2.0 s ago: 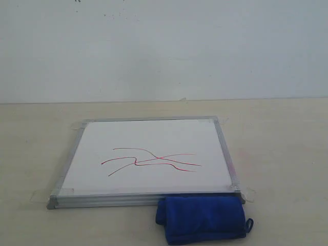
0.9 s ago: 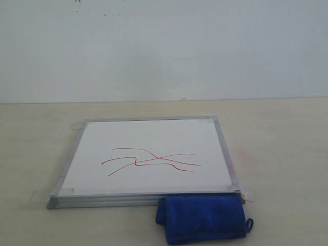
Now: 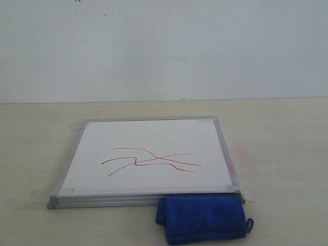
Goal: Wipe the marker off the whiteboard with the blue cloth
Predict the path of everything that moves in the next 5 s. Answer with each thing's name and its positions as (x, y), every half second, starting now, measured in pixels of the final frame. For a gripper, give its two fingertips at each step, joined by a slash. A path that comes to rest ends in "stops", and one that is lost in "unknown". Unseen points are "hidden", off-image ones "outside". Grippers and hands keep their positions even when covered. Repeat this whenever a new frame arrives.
robot's right gripper: outside outside outside outside outside (323, 117)/(323, 117) (239, 179)/(239, 179) (182, 203)/(181, 193) (186, 210)/(183, 181) (195, 225)/(192, 196) (190, 228)/(187, 200)

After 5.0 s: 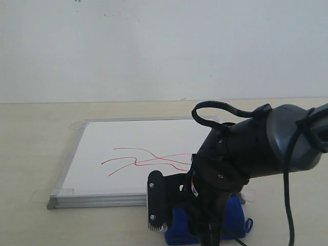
blue cloth: (203, 219) (202, 210) (186, 171) (128, 127) (103, 145) (117, 163) (119, 163) (111, 163) (128, 155) (122, 151) (117, 147)
robot's right gripper: (190, 228)/(187, 200) (190, 217)/(189, 210) (176, 170)/(176, 163) (113, 112)/(118, 108) (90, 140)/(95, 138) (93, 160)/(98, 158) (114, 158)/(119, 155) (113, 157)/(117, 154) (86, 159)/(90, 156) (82, 155)/(85, 152) (103, 141)/(106, 139)

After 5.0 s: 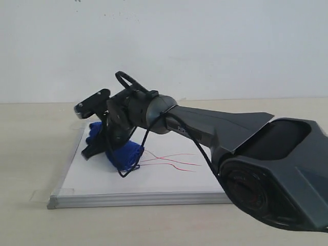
blue cloth: (117, 147) (134, 144) (118, 148) (121, 146) (117, 148) (145, 147) (168, 146) (142, 167) (187, 150) (177, 160) (167, 170)
robot's right gripper: (103, 141)/(106, 139) (122, 140)/(126, 137) (95, 142)/(99, 140) (126, 138)/(129, 136) (95, 151)/(98, 147) (137, 148)/(140, 145) (153, 150)/(155, 146) (130, 166)/(132, 163) (169, 146)/(172, 144) (154, 155)/(157, 151) (168, 156)/(171, 154)

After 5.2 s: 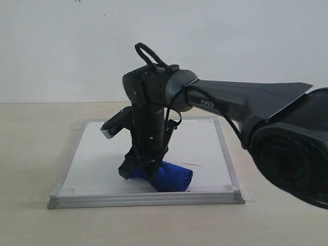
blue cloth: (163, 174) (171, 175) (173, 179) (221, 163) (198, 166) (203, 163) (193, 162) (204, 156) (171, 160) (132, 164) (142, 146)
robot's right gripper: (146, 169)/(149, 166) (206, 152)/(210, 150) (157, 183)/(160, 180) (197, 155)/(200, 152) (189, 160)/(193, 157) (171, 158)/(173, 154) (184, 159)/(186, 155) (169, 148)/(172, 145) (145, 164)/(148, 160) (99, 160)/(103, 157) (123, 141)/(126, 138)

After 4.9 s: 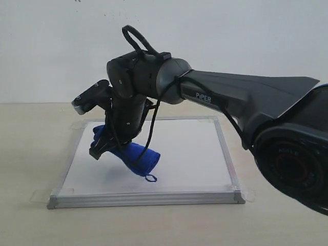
blue cloth: (129, 152) (195, 125) (234, 130) (252, 131) (246, 139) (245, 150) (238, 151) (246, 151) stops
robot's right gripper: (112, 145)/(116, 141) (176, 114)/(179, 111) (227, 113)/(231, 112) (241, 114)/(246, 114) (233, 125)/(237, 125) (232, 134)/(236, 134) (225, 136)/(229, 136) (232, 135)/(236, 135) (230, 139)/(234, 138) (232, 138)/(236, 138) (232, 138)/(237, 138)

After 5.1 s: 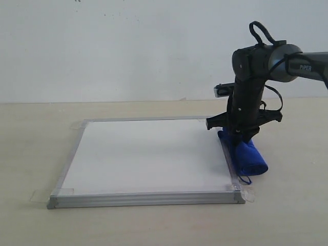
robot's right gripper: (230, 139)/(237, 138) (221, 133)/(239, 131) (235, 143)/(235, 143) (246, 114)/(246, 114) (300, 179)/(300, 179) outside outside outside outside outside outside

